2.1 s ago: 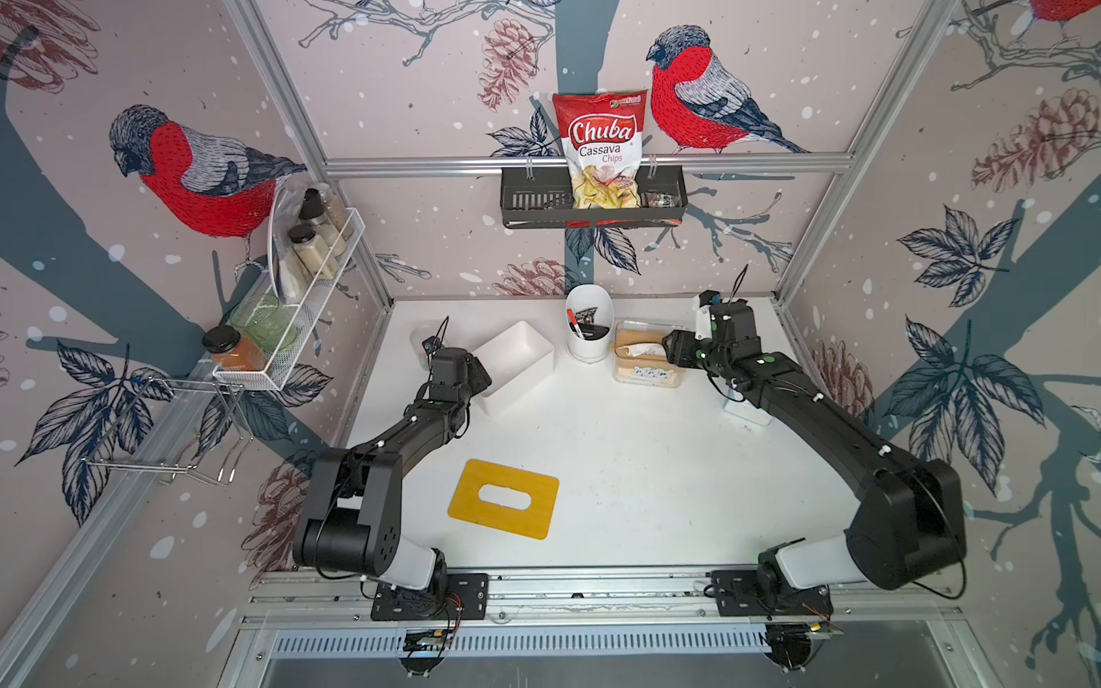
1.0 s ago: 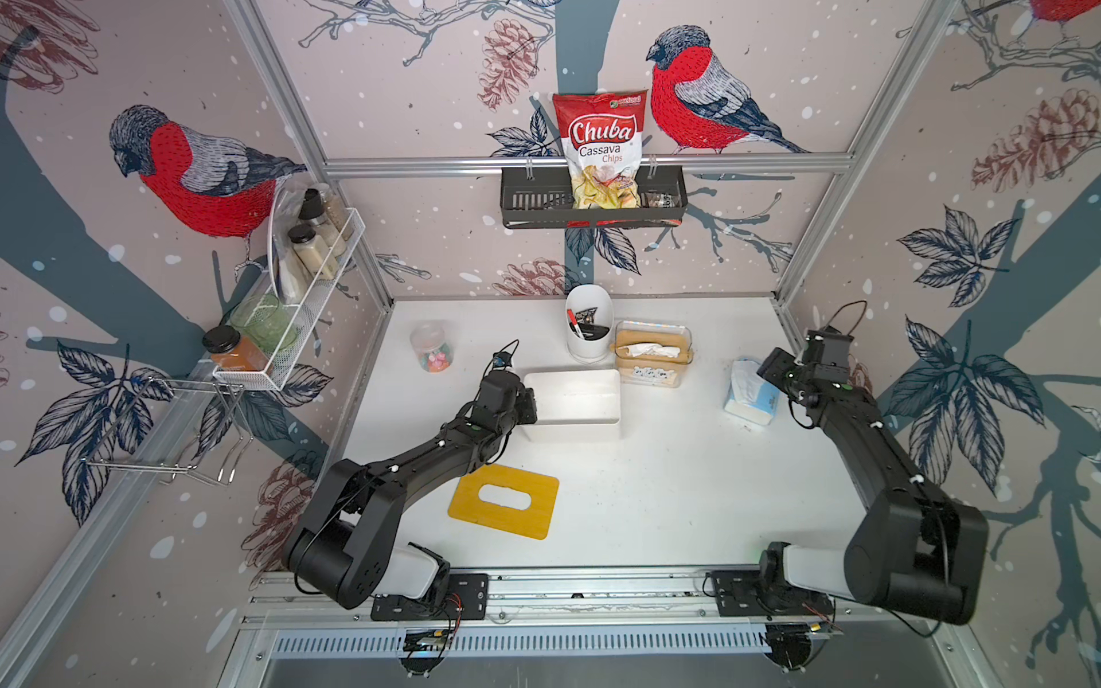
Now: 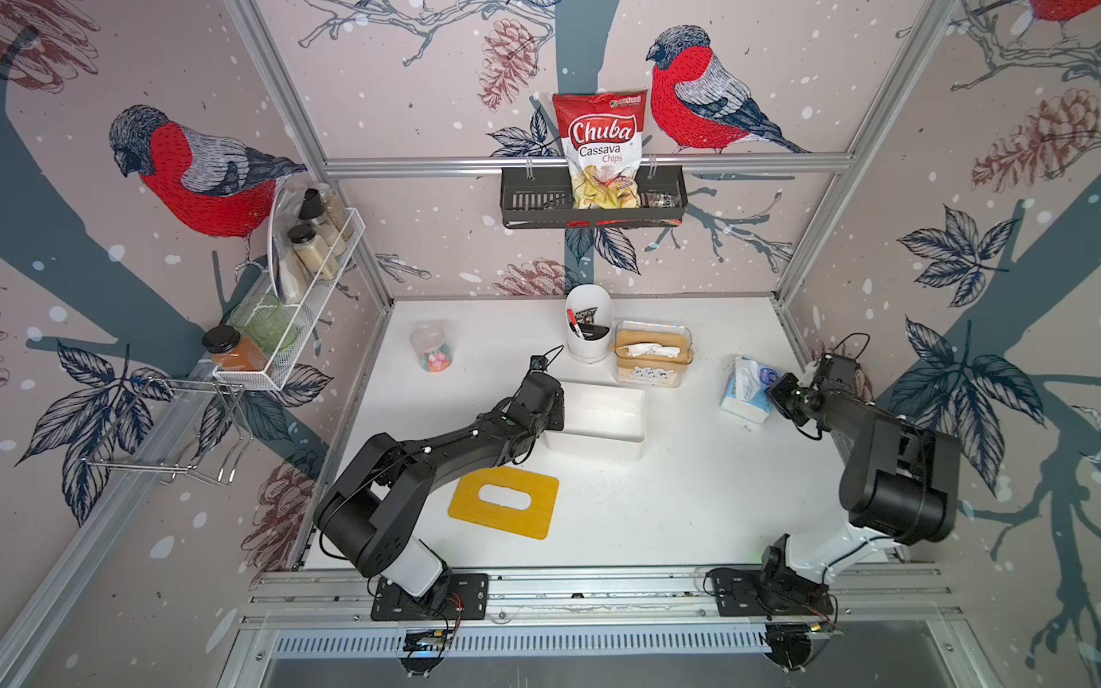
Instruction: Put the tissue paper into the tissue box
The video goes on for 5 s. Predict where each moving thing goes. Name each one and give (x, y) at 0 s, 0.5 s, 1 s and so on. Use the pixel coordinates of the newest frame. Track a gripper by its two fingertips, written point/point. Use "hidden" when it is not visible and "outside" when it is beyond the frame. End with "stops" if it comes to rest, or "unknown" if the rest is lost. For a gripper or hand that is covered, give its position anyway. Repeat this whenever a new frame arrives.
blue and white tissue pack: (752, 389) (764, 366) (650, 344) (602, 404) (600, 416) (600, 422) (600, 423) hidden (600, 421) stops
robot's left gripper: (551, 401)/(552, 401) (542, 390)/(559, 390) (507, 370)/(540, 365) (500, 363)/(534, 357) (500, 367)/(534, 362) (501, 370)/(535, 365) (485, 384)/(519, 376) (455, 375)/(487, 363) (441, 370)/(475, 357) (446, 373)/(479, 360) (450, 373)/(482, 361)
robot's right gripper: (766, 391)/(772, 398) (785, 369)/(786, 371) (670, 334)/(671, 333) (610, 384)/(610, 383) (603, 400)/(603, 399) (601, 406)/(605, 400) (601, 401)/(610, 390) (529, 479)/(545, 454) (517, 497)/(535, 467) (518, 497)/(531, 473) (533, 488)/(542, 471)

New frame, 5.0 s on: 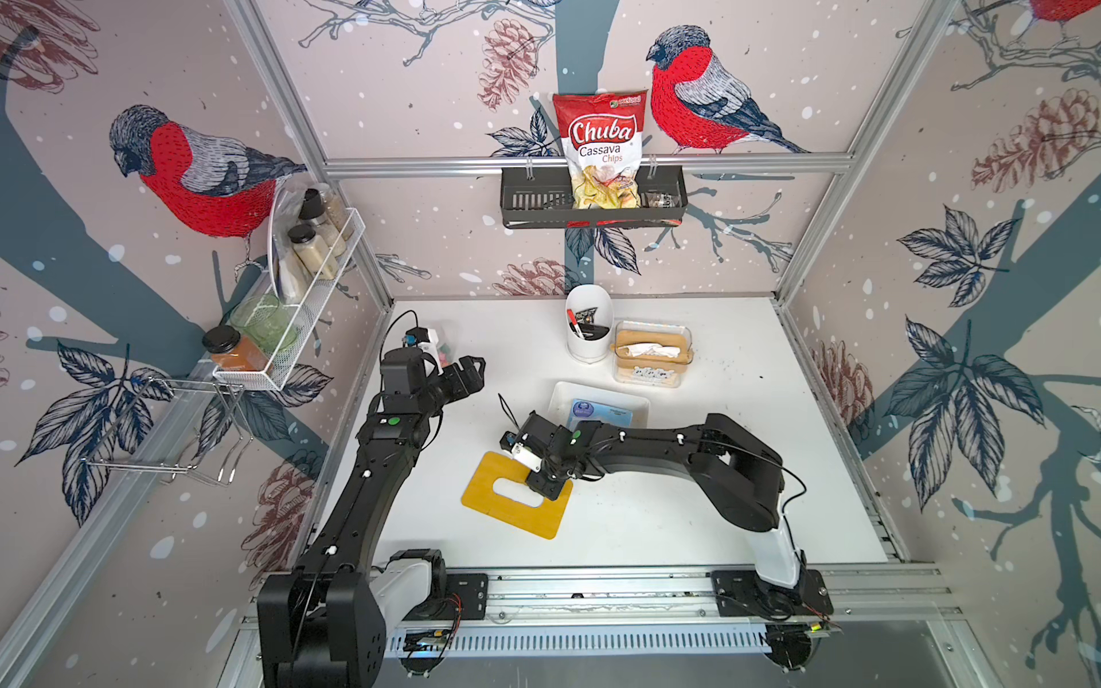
yellow slotted lid: (518, 494) (542, 482) (542, 482) (540, 483) (539, 483) (538, 478) (547, 473) (562, 462) (568, 461) (574, 457) (578, 438)
robot's left gripper: (450, 373)/(482, 361) (462, 378)/(492, 367) (464, 379)/(493, 367) (463, 378)/(493, 367) (464, 378)/(493, 367) (464, 378)/(493, 367) (477, 395)/(504, 385) (525, 431)/(544, 425) (542, 435)/(545, 433) (544, 434)/(545, 434) (544, 417)/(545, 416)
robot's right gripper: (533, 488)/(542, 471) (546, 484)/(556, 466) (555, 481)/(570, 457) (555, 484)/(569, 461) (554, 480)/(564, 463) (556, 475)/(566, 458) (564, 472)/(575, 455) (580, 460)/(592, 445) (585, 460)/(596, 444) (585, 450)/(603, 428) (647, 411)/(674, 412)

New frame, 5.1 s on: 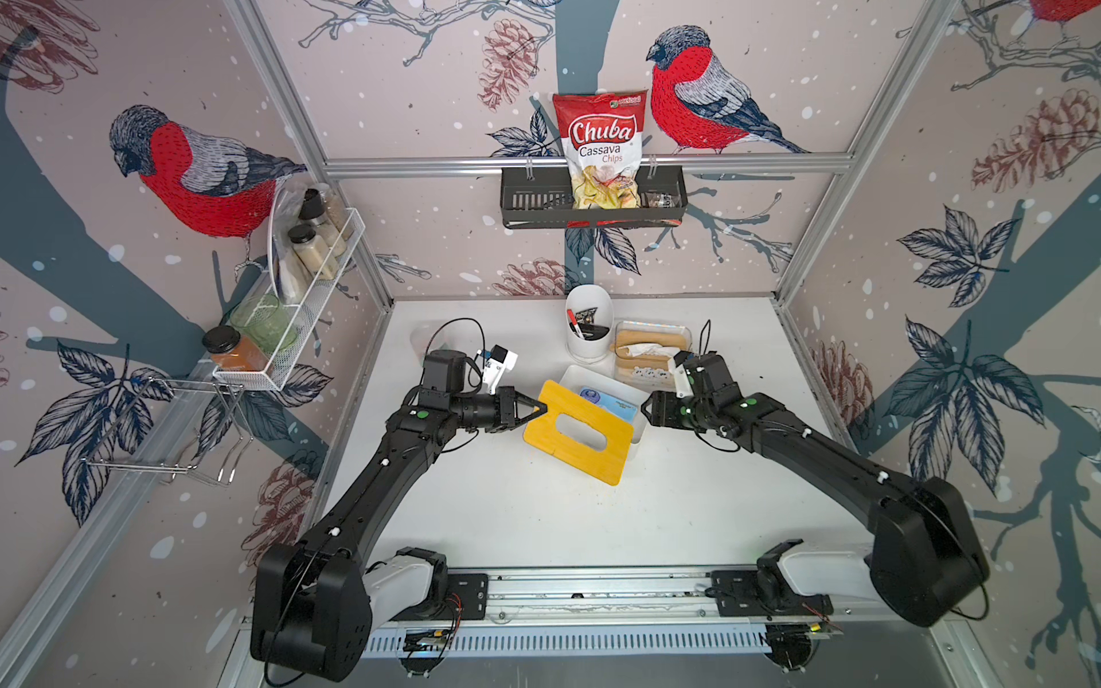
yellow slotted lid: (580, 432) (583, 407) (580, 399) (578, 398) (578, 400) (578, 402) (579, 401) (580, 401) (582, 405) stops
robot's left gripper: (545, 409)/(546, 408) (547, 385)/(548, 385) (546, 380)/(547, 379) (545, 379)/(546, 379) (545, 384)/(546, 383) (541, 385)/(542, 384) (542, 388)/(542, 387) (542, 389)/(543, 387) (544, 392)/(545, 391) (548, 395)/(548, 394) (550, 398)/(551, 397)
robot's right gripper: (642, 408)/(668, 412) (639, 409)/(656, 411) (640, 410)/(652, 410) (627, 414)/(638, 413) (637, 401)/(652, 403) (635, 412)/(648, 414) (630, 403)/(647, 411) (626, 397)/(647, 412) (621, 402)/(642, 417) stops

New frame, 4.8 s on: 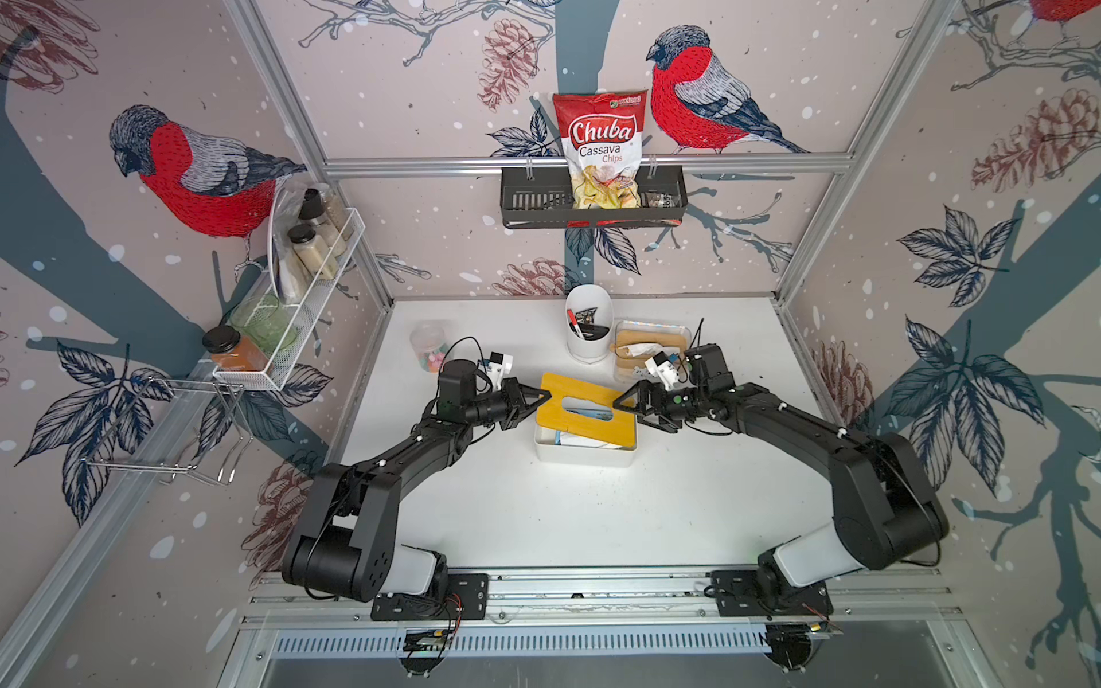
robot's left gripper: (549, 396)/(550, 395) (550, 399)/(551, 398) (550, 402)/(551, 401) (552, 404)/(553, 403) (553, 405)/(554, 404) (554, 406)/(555, 405) (555, 409)/(555, 408) (551, 415)/(556, 411) (541, 419)/(550, 414) stops

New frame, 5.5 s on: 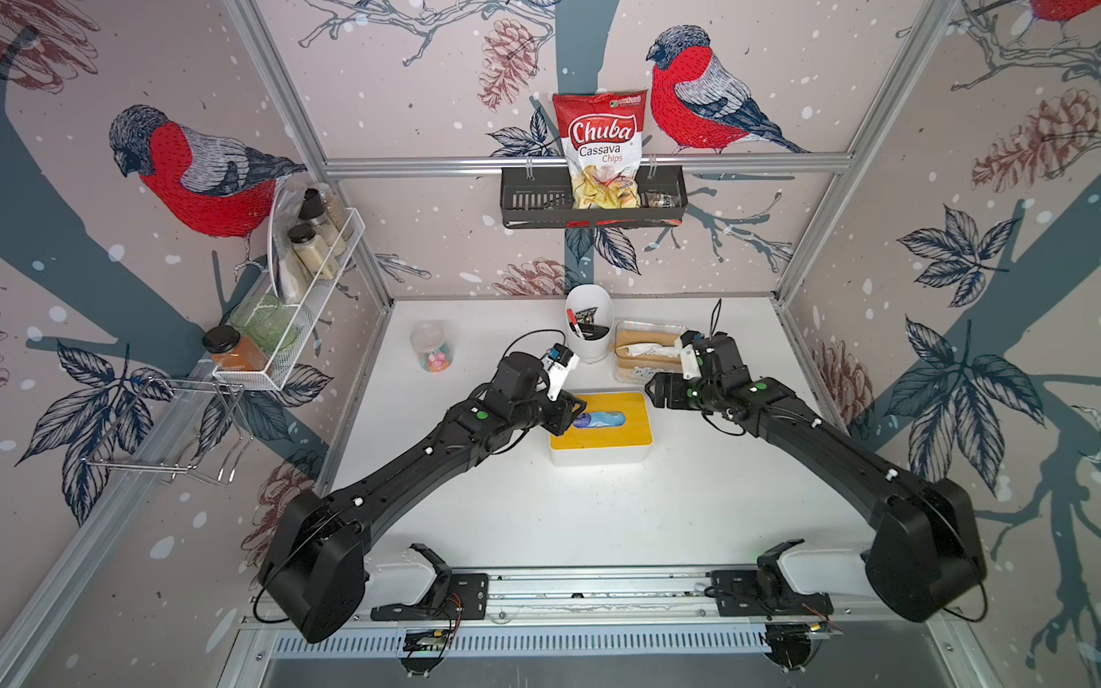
robot's left gripper: (572, 397)/(584, 405) (591, 412)/(594, 418) (591, 425)/(592, 427) (591, 424)/(591, 429) (591, 427)/(592, 433) (595, 419)/(595, 421) (591, 404)/(591, 405) (546, 431)/(566, 452) (533, 434)/(558, 453) (536, 401)/(561, 416) (522, 379)/(550, 390)
robot's right gripper: (646, 388)/(679, 390) (645, 380)/(675, 383) (636, 374)/(664, 378) (635, 376)/(663, 380) (633, 378)/(661, 383) (633, 379)/(660, 384) (627, 380)/(654, 383) (611, 391)/(634, 392) (616, 419)/(636, 418) (620, 454)/(638, 450) (600, 425)/(612, 421)

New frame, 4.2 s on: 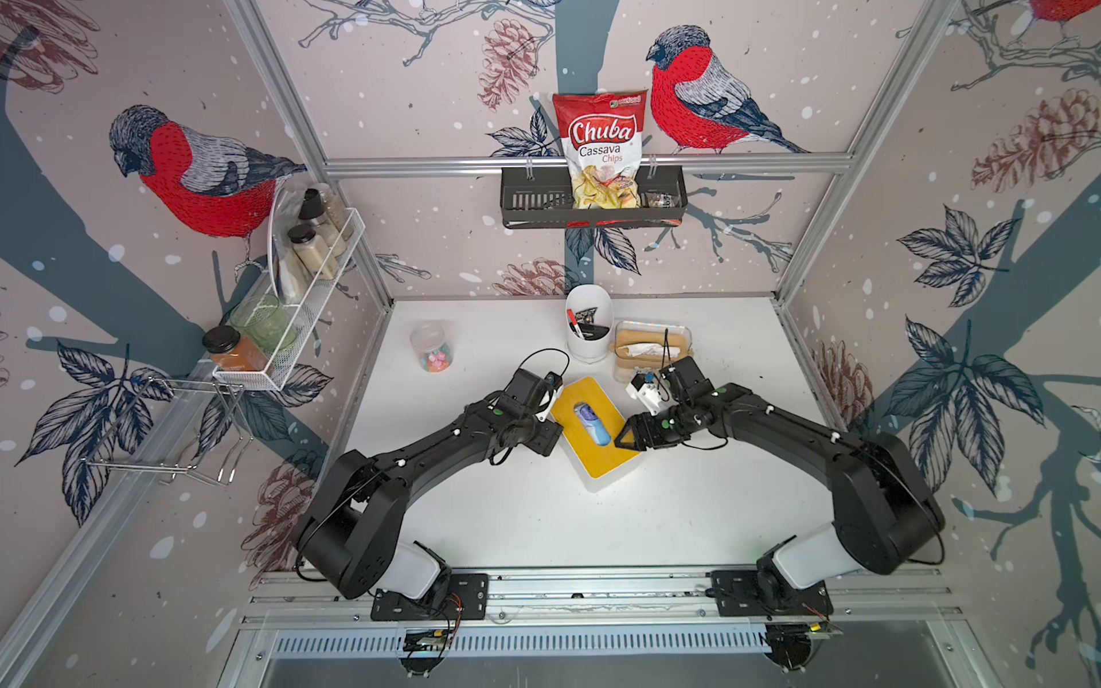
robot's left gripper: (531, 420)/(557, 436) (530, 393)/(557, 407) (519, 374)/(547, 383) (518, 370)/(546, 379) (519, 370)/(547, 378) stops
robot's right gripper: (616, 445)/(635, 443) (621, 435)/(642, 431) (590, 428)/(599, 424) (592, 435)/(600, 431) (592, 435)/(600, 431) (591, 434)/(598, 431) (593, 434)/(600, 433) (592, 432)/(601, 430) (592, 434)/(600, 433) (593, 434)/(598, 434) (598, 423)/(599, 422)

